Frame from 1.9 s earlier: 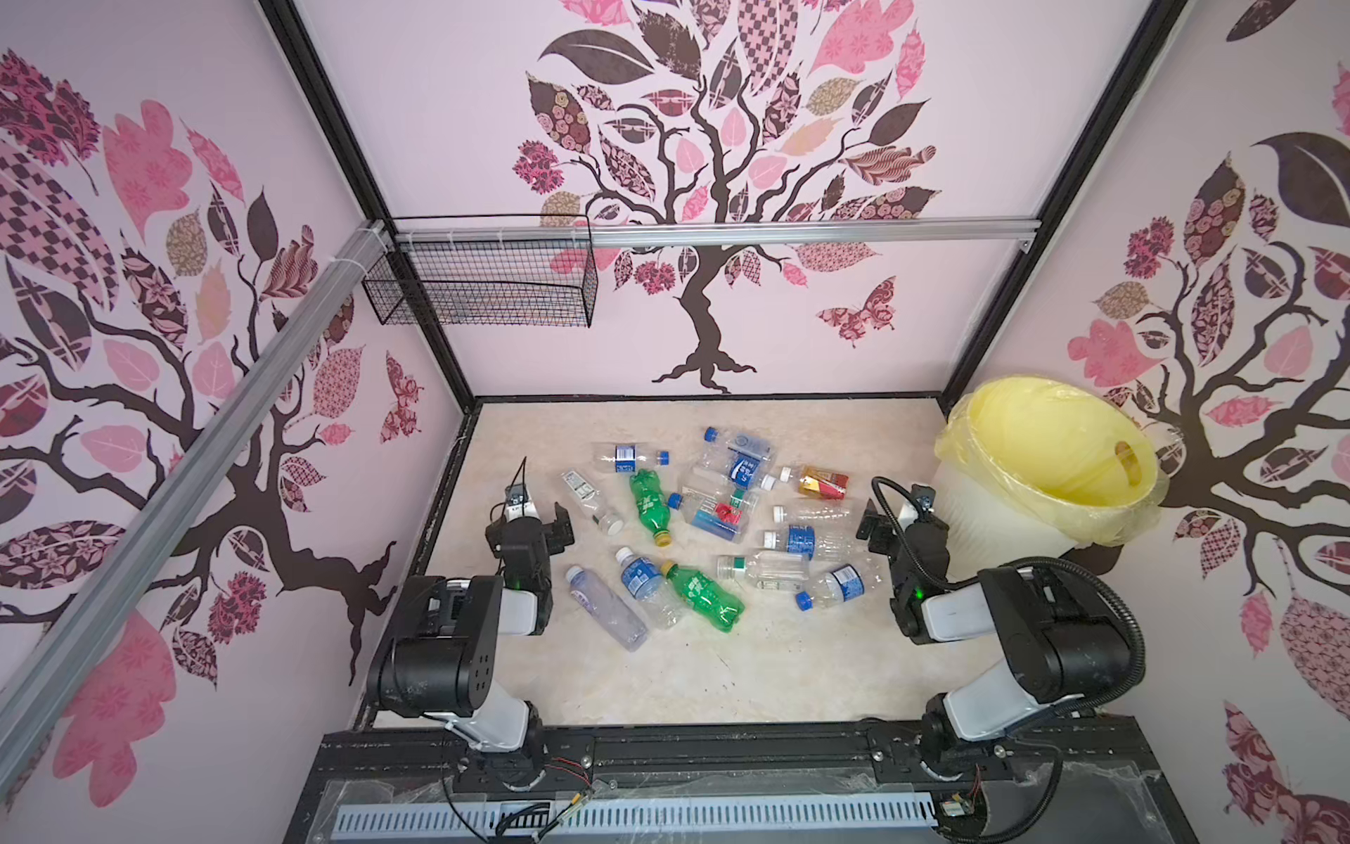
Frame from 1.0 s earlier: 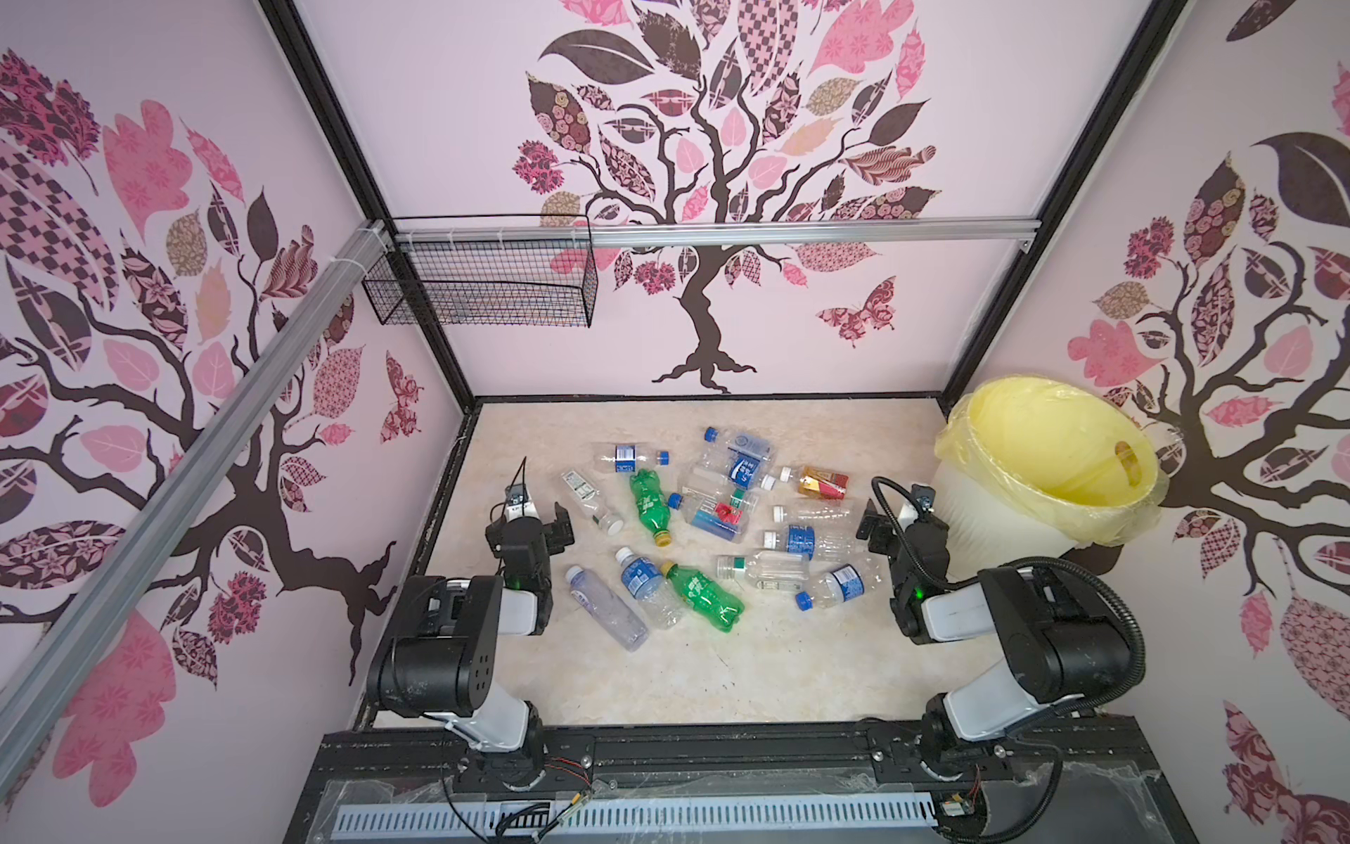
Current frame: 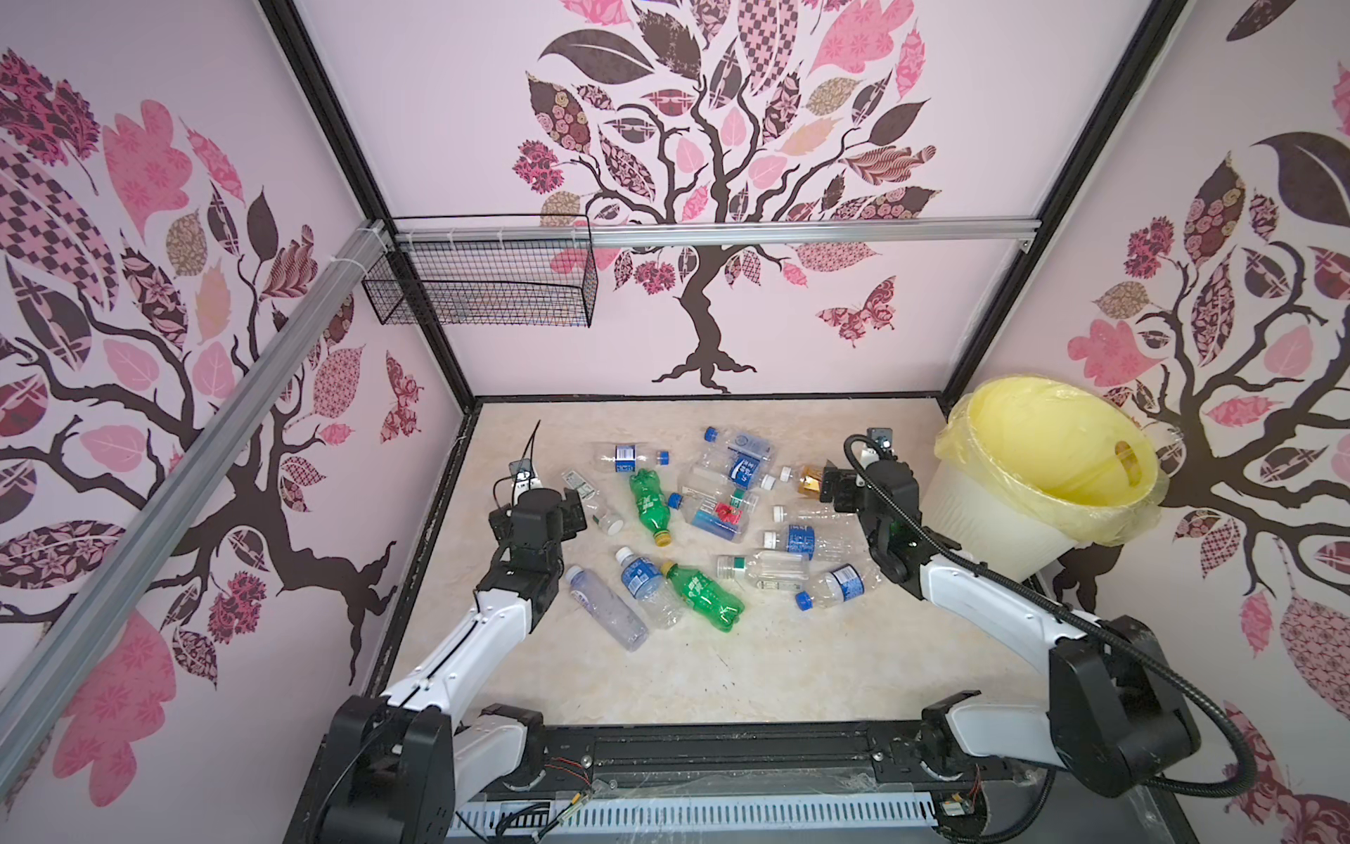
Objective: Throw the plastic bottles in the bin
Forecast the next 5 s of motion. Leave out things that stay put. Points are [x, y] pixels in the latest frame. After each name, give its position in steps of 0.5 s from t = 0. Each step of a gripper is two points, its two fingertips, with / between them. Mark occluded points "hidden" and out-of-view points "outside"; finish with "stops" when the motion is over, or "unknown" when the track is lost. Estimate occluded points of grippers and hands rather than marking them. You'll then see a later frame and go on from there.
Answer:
bin with yellow liner: [1034, 481] [1034, 481] [1034, 481] [1034, 481] [1028, 481] [1018, 483] [988, 453] [940, 418] [909, 401] stops
robot's left gripper: [514, 506]/[568, 492] [607, 467]/[665, 461] [664, 470]/[723, 477] [667, 463]/[727, 472] [683, 466]/[743, 479] [682, 449]/[744, 463] [680, 442]/[742, 455] [648, 429]/[710, 436] [638, 431]/[699, 437] [623, 442]/[685, 440] [608, 452]/[670, 448]
robot's right gripper: [830, 463]/[884, 465] [862, 398]/[926, 406] [936, 364]/[1003, 384] [939, 407]/[990, 422] [941, 419]/[969, 427] [948, 421]/[951, 422] [929, 396]/[932, 397] [875, 353]/[878, 353] [835, 351]/[846, 353] [821, 340]/[859, 350] [810, 335]/[858, 349]

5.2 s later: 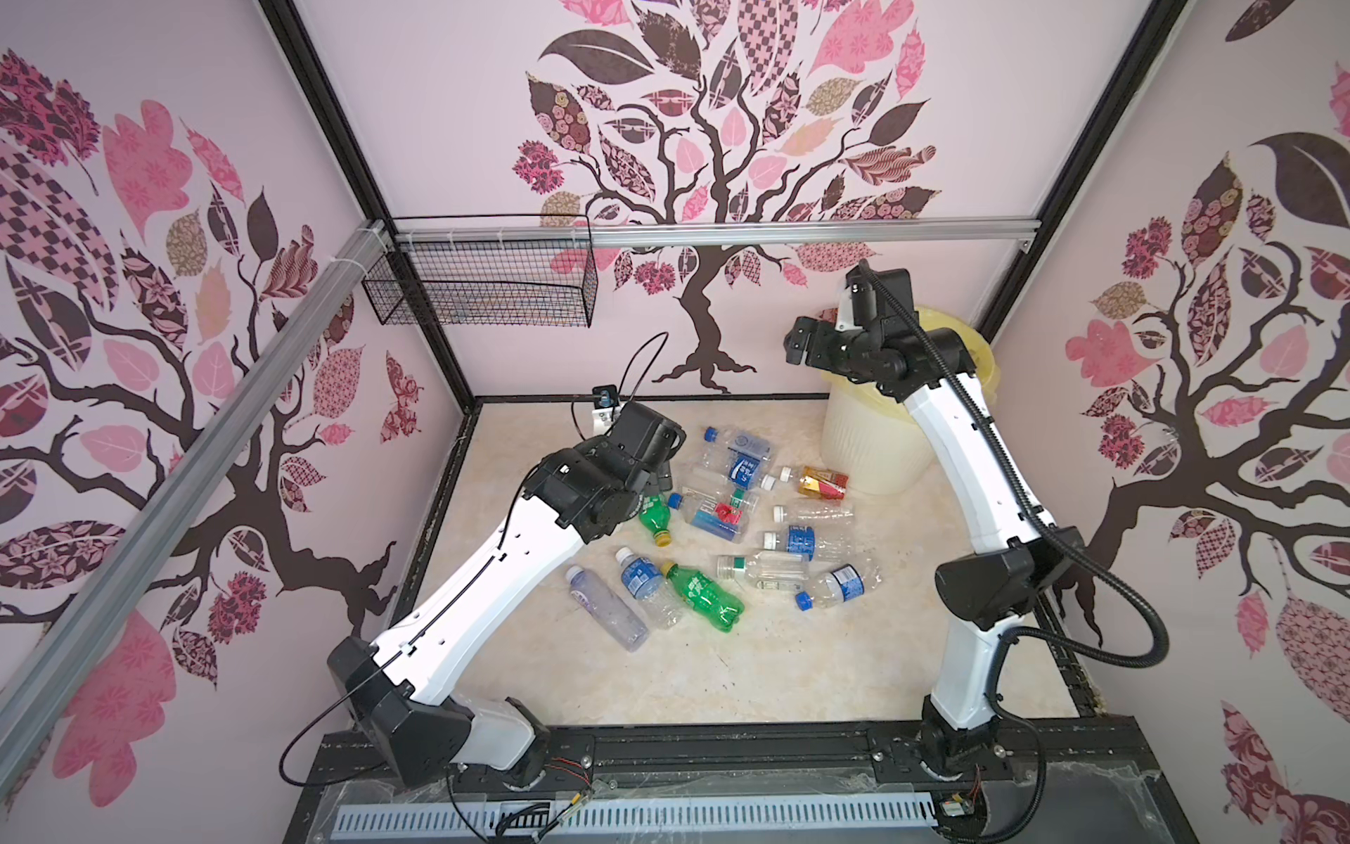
unlabelled bluish clear bottle: [607, 608] [607, 608] [607, 608] [609, 609] [606, 611] [610, 577] [631, 517] [688, 465] [718, 452] [735, 434] [790, 365]
robot's left gripper: [589, 467]/[650, 458] [533, 573]/[583, 536] [561, 599]/[606, 564] [565, 605]/[603, 576] [571, 606]/[597, 586] [573, 580]/[596, 565] [602, 500]/[623, 484] [664, 446]/[684, 431] [695, 437]/[713, 421] [697, 427]/[724, 401] [683, 387]/[721, 345]
robot's right gripper: [785, 341]/[836, 353] [718, 487]/[771, 473] [729, 543]/[777, 522] [717, 543]/[764, 522] [711, 537]/[758, 515] [699, 511]/[748, 490] [691, 511]/[737, 495] [711, 480]/[750, 473] [712, 486]/[742, 482] [723, 476]/[743, 473] [785, 411]/[809, 412]

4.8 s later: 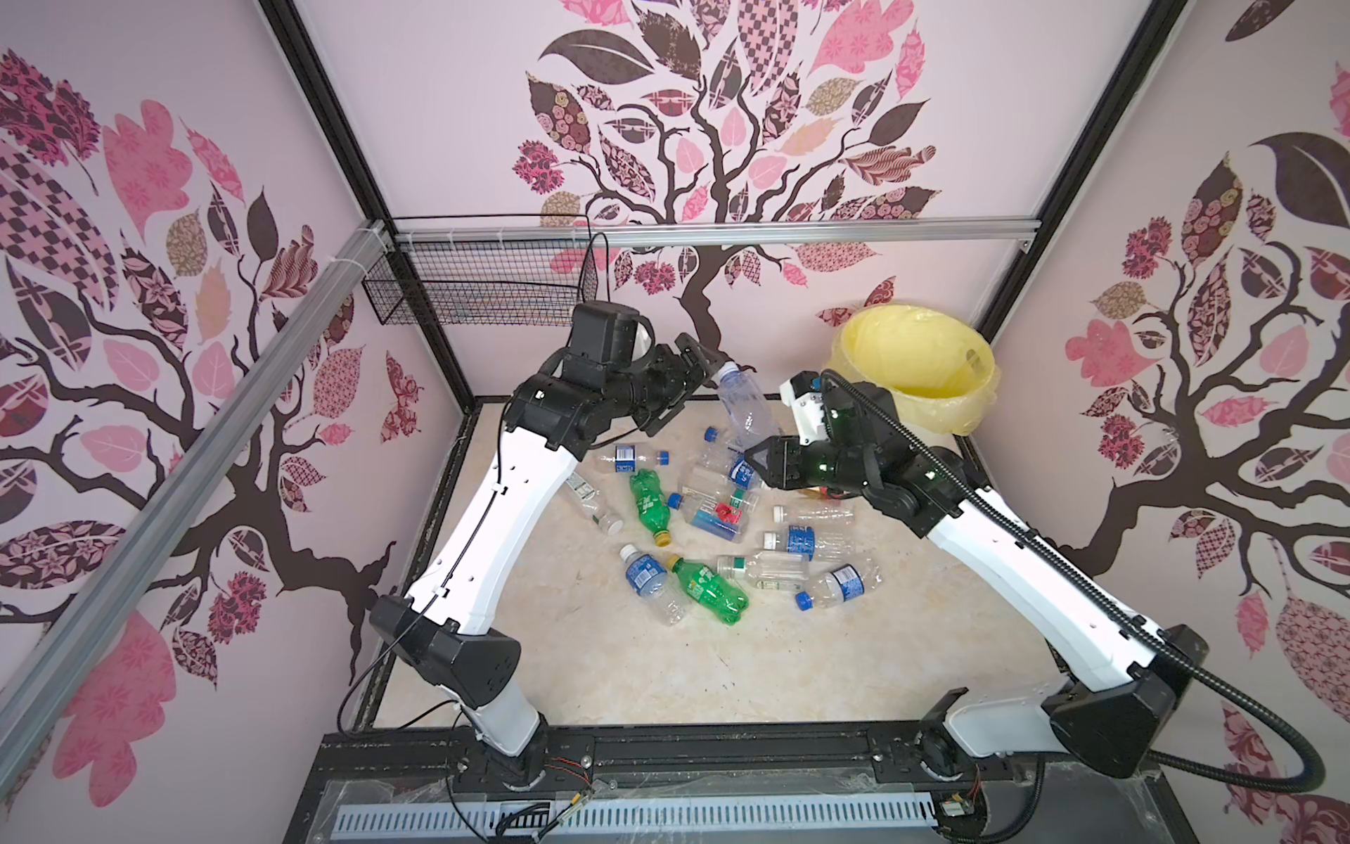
unlabelled bluish clear bottle: [749, 414] [852, 293] hidden hidden hidden hidden hidden hidden hidden hidden hidden
robot's left gripper: [683, 402]/[722, 362] [692, 379]/[731, 336] [702, 369]/[739, 326] [680, 388]/[717, 345] [670, 402]/[707, 360] [592, 459]/[632, 420] [548, 499]/[590, 468] [547, 495]/[586, 470] [554, 494]/[587, 473] stops
robot's right gripper: [748, 454]/[769, 452] [831, 338]/[861, 341] [891, 267]/[927, 277] [882, 286]/[941, 306] [870, 301]/[928, 321] [762, 401]/[820, 404] [720, 475]/[774, 466] [688, 487]/[741, 474] [664, 494]/[716, 477] [671, 511]/[721, 494] [670, 509]/[720, 493]

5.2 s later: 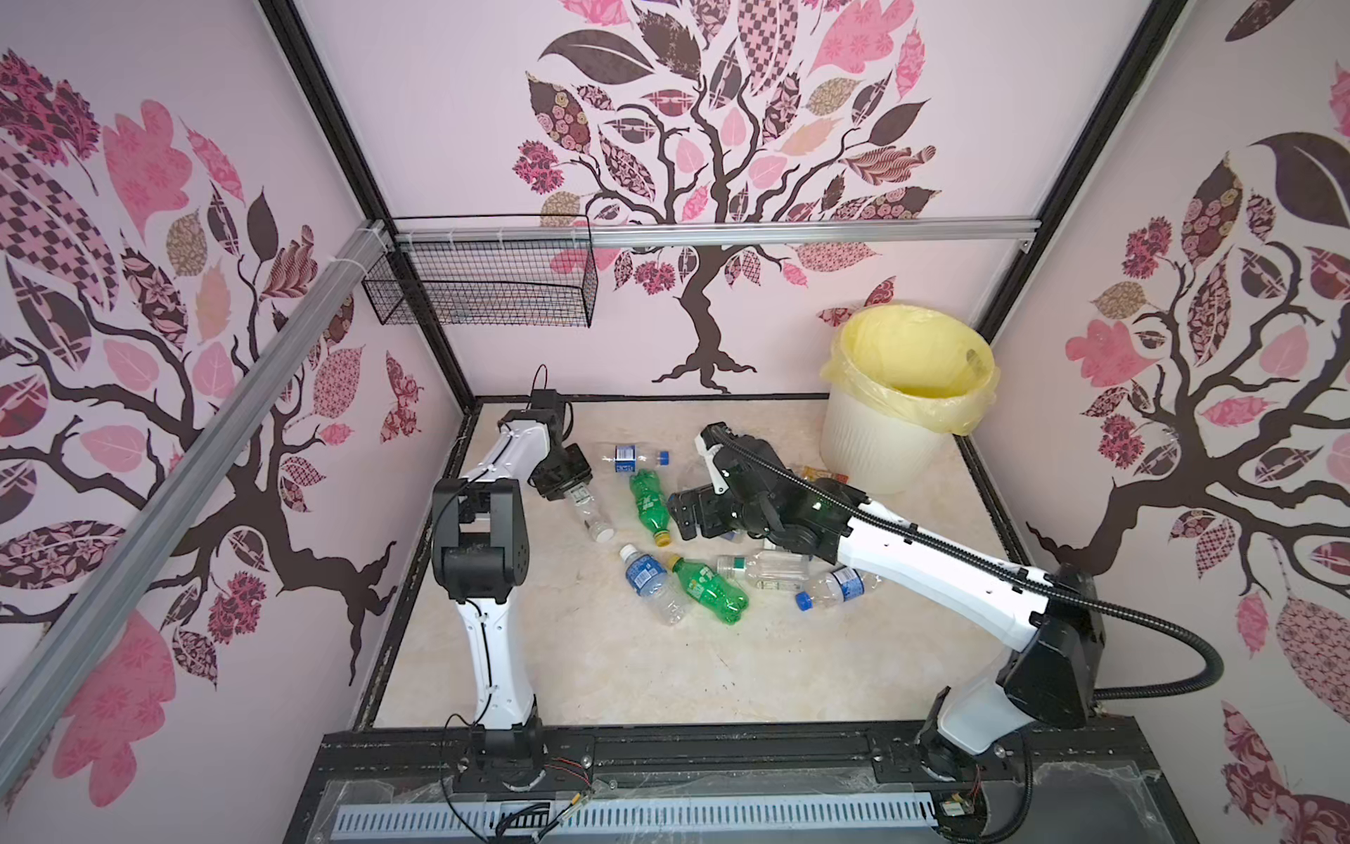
clear bottle with white-green label: [586, 504] [588, 503] [622, 484] [657, 463] [675, 456] [684, 448] [741, 376] [829, 264] [899, 192] hidden hidden
robot's left gripper: [563, 495]/[584, 483] [565, 498]/[586, 485] [595, 459]/[616, 445] [642, 446]/[663, 432] [658, 439]/[679, 425] [653, 444]/[684, 421] [641, 407]/[684, 370] [662, 403]/[706, 366] [685, 394]/[725, 354] stops
robot's right gripper: [668, 508]/[719, 492] [662, 506]/[712, 490] [665, 479]/[711, 470] [674, 494]/[715, 489] [678, 493]/[705, 490] [685, 493]/[703, 491] [712, 445]/[732, 444] [795, 350]/[821, 350] [889, 253]/[923, 254] [863, 315]/[926, 325] [828, 354]/[885, 367]

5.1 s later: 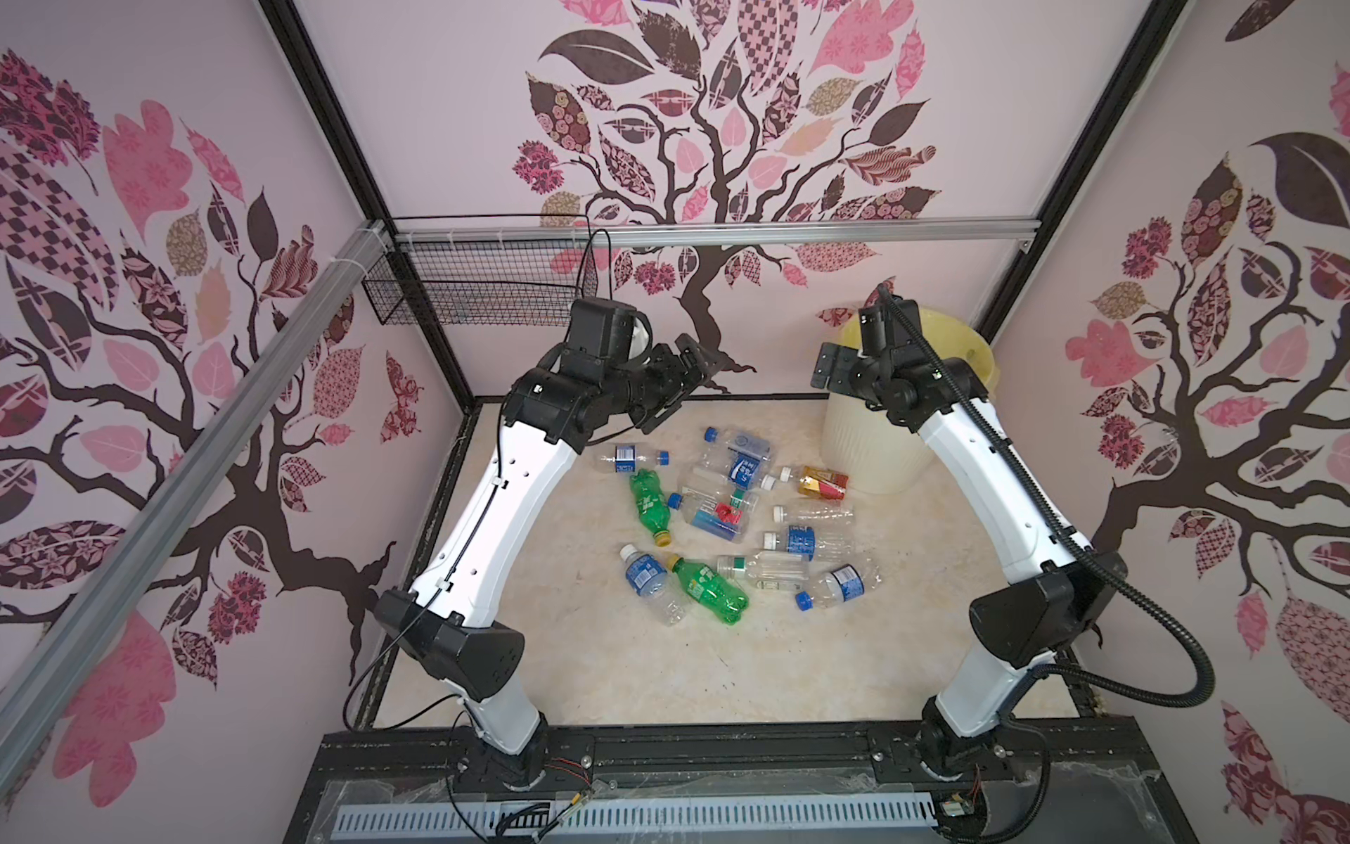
blue-label bottle with white cap: [656, 587] [656, 587] [656, 587] [656, 587] [652, 589] [650, 590] [644, 579] [638, 567] [637, 570] [641, 555] [647, 531]
robot's left gripper: [679, 402]/[720, 365] [622, 486]/[666, 454] [609, 562]/[653, 530] [621, 576]/[661, 548] [623, 586]/[660, 562] [625, 589]/[655, 570] [617, 580]/[644, 562] [614, 562]/[641, 545] [615, 563]/[641, 546] [615, 567]/[641, 551] [621, 527]/[647, 509]
robot's right gripper: [818, 364]/[874, 377] [748, 424]/[800, 430] [731, 467]/[782, 467] [711, 478]/[761, 472] [704, 508]/[751, 497] [704, 510]/[751, 497] [703, 508]/[750, 496] [701, 502]/[748, 491] [699, 502]/[747, 493] [699, 501]/[746, 492] [689, 496]/[734, 487]

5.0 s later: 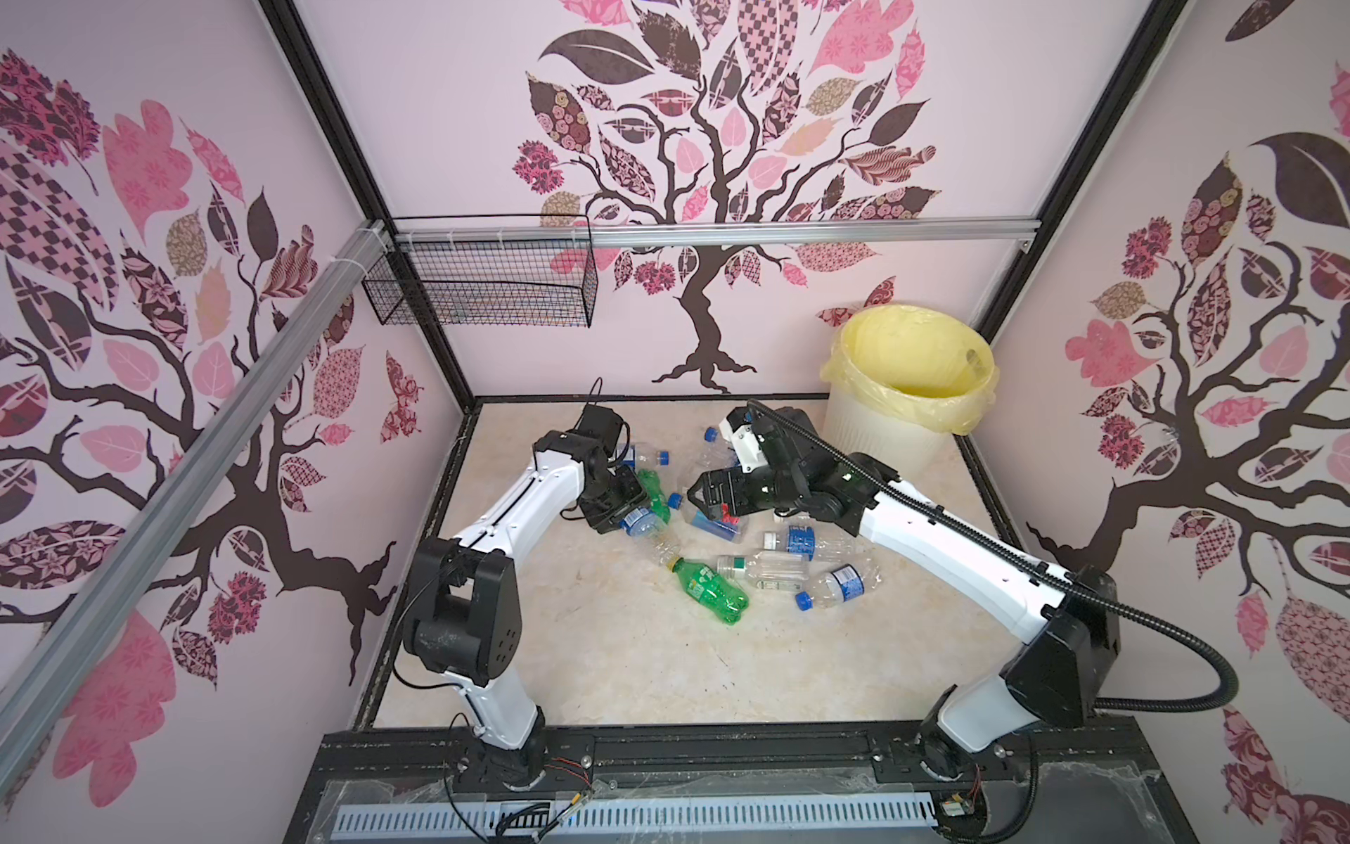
blue-label bottle with white cap: [648, 530] [666, 508] [693, 494] [694, 494] [693, 490] [711, 457] [789, 381] [898, 289] [975, 226] [918, 304] [877, 373]
robot's left gripper: [622, 524]/[647, 506] [639, 500]/[664, 479] [670, 488]/[695, 466] [672, 488]/[695, 466] [670, 488]/[694, 465] [652, 455]/[685, 412] [685, 399]/[715, 353] [746, 363]/[775, 318] [760, 351]/[786, 304] [753, 361]/[779, 314] [747, 359]/[772, 312]
robot's right gripper: [688, 496]/[733, 487] [679, 512]/[720, 503] [679, 518]/[716, 509] [685, 518]/[711, 513] [686, 518]/[711, 512] [696, 489]/[721, 486] [756, 401]/[784, 403] [862, 308]/[894, 317] [964, 239]/[1005, 252] [903, 300]/[964, 318] [916, 273]/[976, 298]

